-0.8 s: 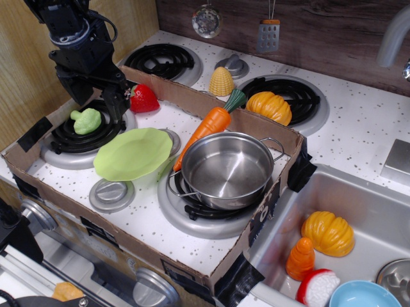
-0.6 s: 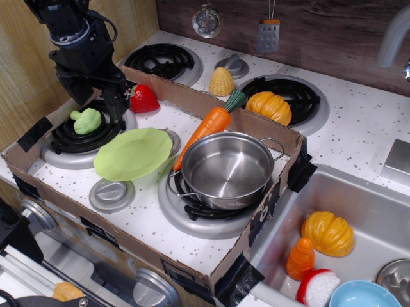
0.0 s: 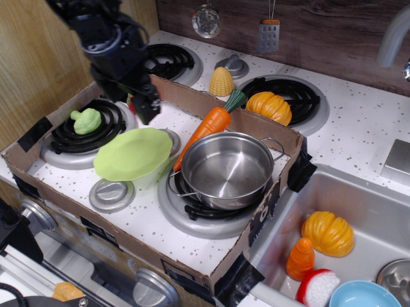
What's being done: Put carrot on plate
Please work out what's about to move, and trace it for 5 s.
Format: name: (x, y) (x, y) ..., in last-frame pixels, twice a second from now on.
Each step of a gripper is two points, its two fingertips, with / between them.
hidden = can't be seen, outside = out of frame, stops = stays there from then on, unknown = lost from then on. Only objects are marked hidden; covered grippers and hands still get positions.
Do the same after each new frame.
orange toy carrot with green top: (210, 127) (210, 127) (210, 127) (210, 127) (210, 127) (207, 127) (197, 125) (174, 102) (158, 121) (135, 125) (124, 131)
light green plate: (133, 154) (133, 154) (133, 154) (133, 154) (133, 154) (133, 154) (131, 153) (116, 149) stops
black robot gripper: (114, 100)/(147, 122) (142, 103)/(176, 122) (162, 98)/(194, 115) (176, 101)/(207, 116) (186, 110)/(217, 122) (196, 124)/(222, 132) (195, 122)/(217, 132) (172, 100)/(194, 111) (155, 117)/(178, 128) (132, 122)/(156, 133) (123, 128)/(145, 140)

